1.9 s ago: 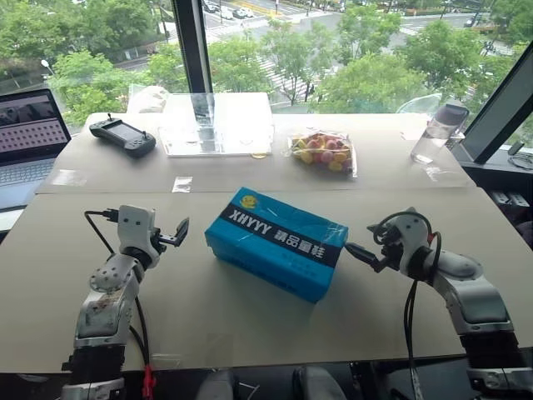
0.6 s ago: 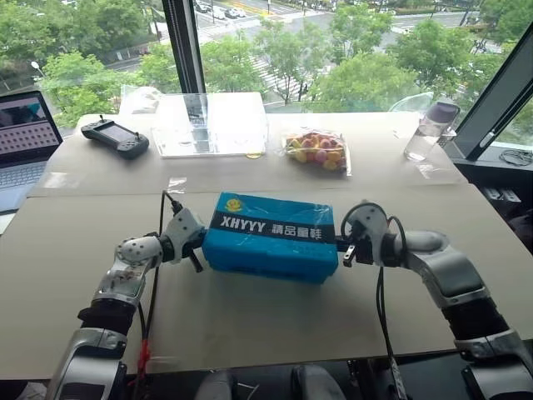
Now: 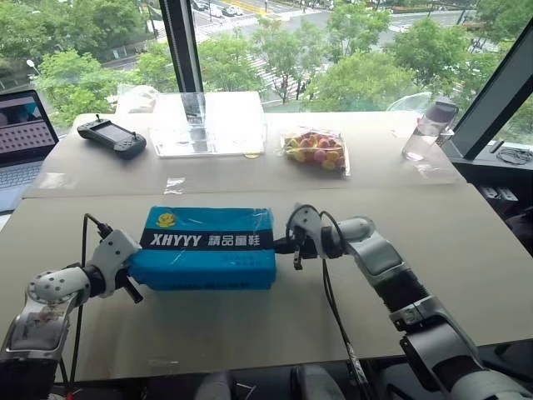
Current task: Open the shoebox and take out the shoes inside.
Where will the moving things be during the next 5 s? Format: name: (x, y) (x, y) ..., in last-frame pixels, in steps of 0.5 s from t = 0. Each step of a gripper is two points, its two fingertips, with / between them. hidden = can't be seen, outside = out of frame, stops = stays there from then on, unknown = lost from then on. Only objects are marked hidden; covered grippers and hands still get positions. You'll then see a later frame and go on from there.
blue shoebox: (204, 248) (206, 251) (207, 252) (203, 250) (192, 245) (192, 237) stops
cream child's shoe: hidden hidden hidden hidden (200, 259) (204, 253) stops
left gripper: (147, 253)/(150, 257) (115, 234)/(117, 236) (86, 186)/(101, 208) (73, 164)/(90, 202) (65, 200)/(76, 241) (61, 230)/(71, 272) (88, 221)/(105, 259) (121, 215)/(136, 254) (127, 212)/(142, 252) (123, 217)/(137, 257) (120, 217)/(135, 257)
right gripper: (266, 248)/(266, 243) (305, 248)/(306, 245) (299, 272)/(300, 270) (274, 285)/(275, 282) (254, 268)/(255, 265) (247, 197)/(248, 195) (227, 189)/(229, 187) (209, 224)/(214, 216) (197, 239)/(211, 219) (195, 249)/(211, 228) (198, 243)/(207, 232)

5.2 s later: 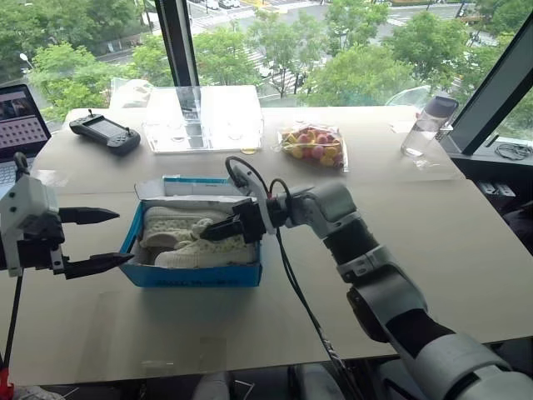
blue shoebox: (194, 233) (207, 226) (221, 220) (228, 214) (232, 212) (235, 207) (243, 199) (240, 201) (239, 203) (241, 201) (245, 199)
cream child's shoe: (206, 248) (220, 233) (235, 217) (241, 214) (243, 212) (244, 206) (252, 192) (251, 187) (251, 192) (254, 187) (259, 186)
cream child's shoe: (188, 227) (201, 219) (213, 213) (221, 207) (224, 203) (227, 196) (233, 184) (230, 179) (229, 183) (233, 184) (238, 187)
left gripper: (120, 216)/(135, 255) (123, 216)/(138, 256) (127, 217)/(141, 257) (129, 217)/(143, 256) (134, 215)/(147, 254) (139, 211)/(151, 250) (141, 209)/(153, 247) (142, 208)/(154, 246) (145, 208)/(157, 245) (149, 207)/(160, 243) (153, 206)/(163, 242)
right gripper: (199, 237)/(204, 231) (213, 223)/(218, 217) (228, 211)/(233, 205) (237, 211)/(243, 203) (240, 215)/(244, 206) (242, 214)/(244, 205) (249, 199)/(251, 192) (247, 194)/(250, 188) (248, 202)/(251, 196) (251, 197)/(254, 191) (255, 198)/(258, 192)

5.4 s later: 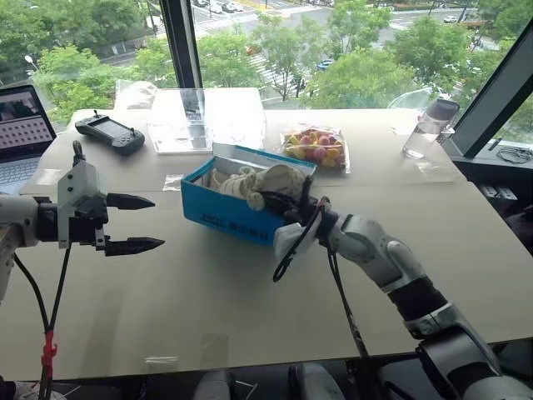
blue shoebox: (247, 198) (258, 201) (258, 201) (258, 201) (257, 201) (254, 200) (259, 199) (248, 197) stops
cream child's shoe: (262, 185) (281, 189) (281, 184) (319, 163) (432, 165) (426, 207) (435, 209) (423, 208) stops
cream child's shoe: (242, 188) (254, 197) (256, 198) (256, 198) (254, 198) (251, 197) (256, 196) (246, 193) (246, 185) (246, 177) (303, 174)
left gripper: (156, 205)/(165, 242) (156, 204)/(166, 241) (159, 203)/(169, 240) (164, 200)/(173, 237) (178, 185)/(188, 224) (182, 188)/(191, 225) (177, 193)/(187, 229) (169, 199)/(182, 236) (167, 199)/(181, 235) (165, 198)/(181, 235) (177, 193)/(191, 229)
right gripper: (257, 199)/(261, 193) (275, 201)/(280, 194) (282, 188)/(286, 180) (315, 161)/(320, 153) (420, 151)/(426, 147) (382, 185)/(389, 175) (263, 181)/(269, 145) (261, 184)/(253, 156) (250, 172)/(246, 154) (238, 160)/(240, 152) (297, 153)/(301, 147)

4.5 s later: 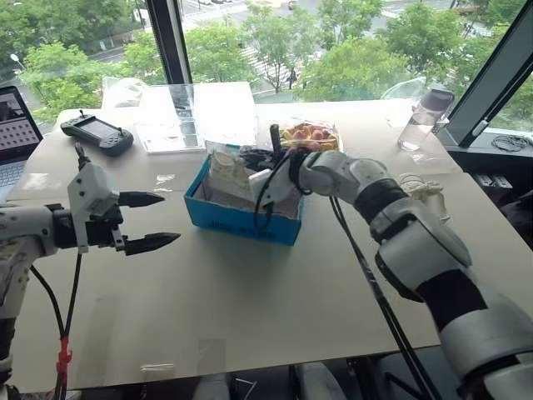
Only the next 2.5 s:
blue shoebox: (248, 197) (250, 196) (252, 196) (256, 197) (261, 198) (264, 198)
cream child's shoe: (421, 208) (423, 209) (425, 211) (428, 212) (431, 214) (433, 215)
cream child's shoe: (246, 177) (303, 174) (379, 180) (378, 187) (378, 195) (377, 199)
left gripper: (165, 198)/(181, 235) (177, 193)/(191, 229) (190, 188)/(202, 223) (177, 197)/(197, 221) (165, 205)/(193, 219) (157, 210)/(191, 217)
right gripper: (238, 160)/(240, 152) (297, 153)/(301, 147) (369, 163)/(375, 158) (354, 191)/(370, 185) (339, 219)/(366, 211) (330, 236)/(363, 227)

